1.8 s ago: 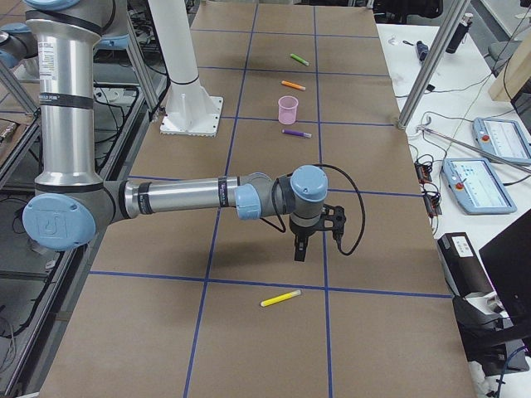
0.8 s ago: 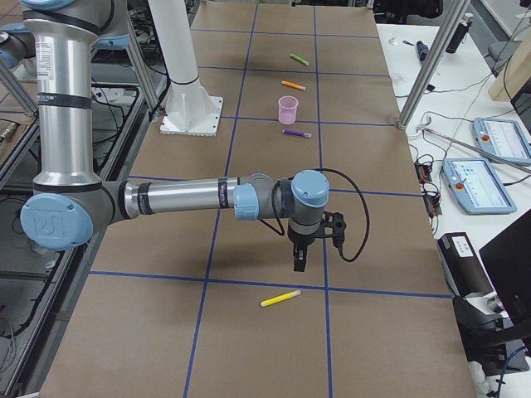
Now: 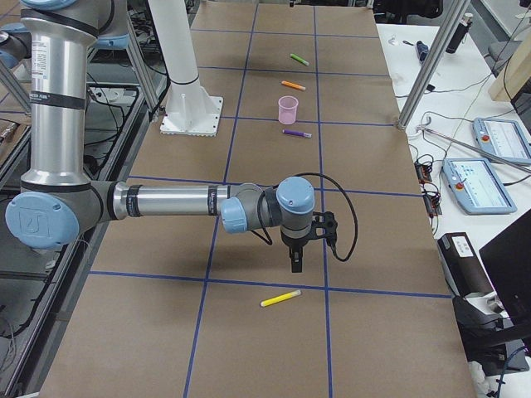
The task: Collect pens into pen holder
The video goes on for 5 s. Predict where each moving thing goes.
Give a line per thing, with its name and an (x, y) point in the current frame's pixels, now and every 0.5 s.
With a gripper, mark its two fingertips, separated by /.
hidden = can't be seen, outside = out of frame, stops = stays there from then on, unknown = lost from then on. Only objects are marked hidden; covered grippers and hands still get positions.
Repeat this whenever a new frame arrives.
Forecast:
robot's right gripper: (295, 240)/(296, 267) (292, 244)/(293, 272) (290, 249)/(293, 275) (291, 264)/(295, 290) (289, 281)/(294, 304) (285, 287)/(291, 310) (283, 285)/(289, 306) (283, 288)/(287, 304) stops

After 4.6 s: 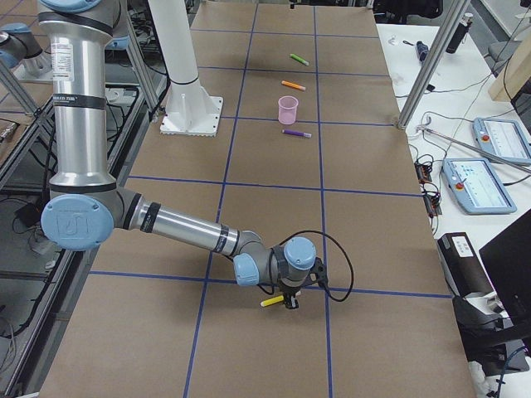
yellow pen: (280, 298) (288, 286) (295, 274) (302, 251) (310, 186) (314, 134) (305, 124) (297, 115) (290, 106) hidden hidden
robot's left gripper: (295, 5)/(292, 11) (295, 5)/(292, 11) (296, 5)/(292, 10) (297, 3)/(293, 9) (299, 3)/(294, 8) (302, 3)/(297, 8) (306, 4)/(301, 9) (305, 6)/(300, 11) (310, 13)/(304, 18) (316, 29)/(309, 36) (311, 51)/(303, 56)
robot's right gripper: (283, 290)/(286, 302) (283, 292)/(285, 301) (286, 288)/(288, 293) (310, 249)/(311, 254) (322, 186)/(322, 190) (315, 124)/(315, 128) (299, 95)/(299, 98) (294, 93)/(294, 96) (291, 92)/(291, 100) (294, 82)/(294, 98) (295, 99)/(295, 116)

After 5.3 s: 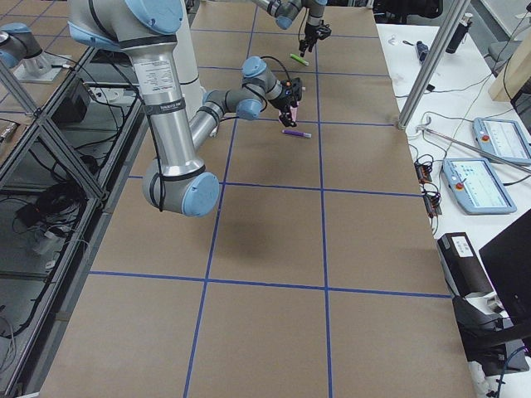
robot's left gripper: (309, 54)/(301, 59) (306, 58)/(299, 62) (304, 60)/(298, 64) (302, 62)/(298, 64) (301, 63)/(299, 64) (307, 62)/(305, 63) (302, 78)/(300, 79) (294, 90)/(293, 92) (294, 97)/(293, 99) (299, 95)/(298, 97) (299, 96)/(298, 98)
robot's right gripper: (296, 108)/(295, 126) (299, 112)/(297, 130) (299, 113)/(298, 131) (299, 112)/(298, 130) (299, 112)/(298, 130) (299, 115)/(298, 133) (302, 117)/(300, 135) stops

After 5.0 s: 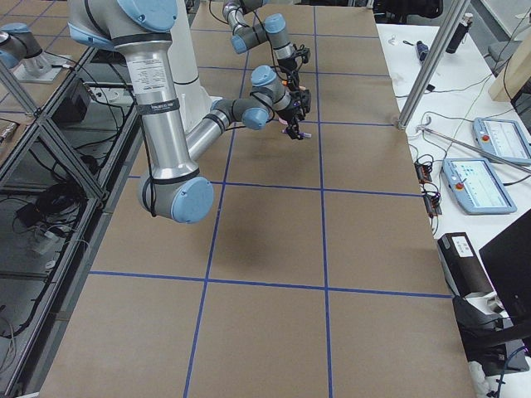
purple pen: (296, 133) (296, 133) (296, 133) (296, 133) (296, 133) (296, 133) (296, 133) (296, 133) (296, 133) (301, 128) (308, 118)
robot's left gripper: (299, 96)/(298, 98) (305, 87)/(303, 94) (310, 74)/(309, 80) stops
robot's right gripper: (303, 121)/(301, 139) (303, 123)/(302, 140) (311, 122)/(307, 138) (309, 123)/(306, 138) (305, 127)/(303, 141) (305, 128)/(303, 141) (303, 131)/(301, 142) (302, 131)/(300, 141) (301, 132)/(299, 140) (301, 133)/(300, 136) (308, 124)/(308, 126)

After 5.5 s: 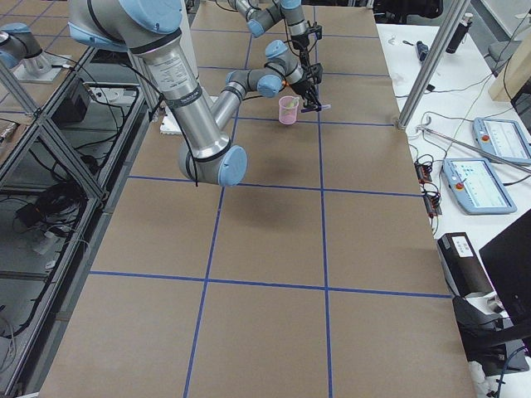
purple pen: (315, 109) (307, 103) (300, 97) (294, 97) (290, 104) (288, 109) hidden hidden hidden hidden hidden
robot's left gripper: (308, 70)/(308, 77) (309, 70)/(309, 76) (312, 64)/(310, 70) (312, 60)/(310, 67) (312, 60)/(310, 66) (310, 60)/(307, 67) (307, 71)/(302, 76) (301, 78)/(297, 83) (300, 83)/(295, 88) stops
robot's right gripper: (319, 108)/(319, 111) (311, 91)/(311, 94) (301, 89)/(301, 92) (300, 93)/(300, 96) (297, 89)/(298, 98) (302, 86)/(304, 103) (313, 111)/(314, 129) (315, 126)/(315, 145) stops

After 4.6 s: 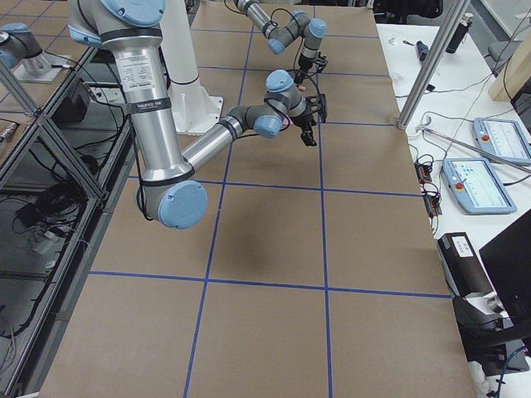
robot's left gripper: (299, 85)/(295, 90) (298, 86)/(295, 90) (298, 86)/(295, 90) (297, 88)/(295, 89) (299, 85)/(298, 86) (304, 75)/(303, 77) (301, 79)/(299, 81) (301, 92)/(300, 94) (300, 93)/(298, 94) (299, 93)/(297, 95) (301, 86)/(293, 93)

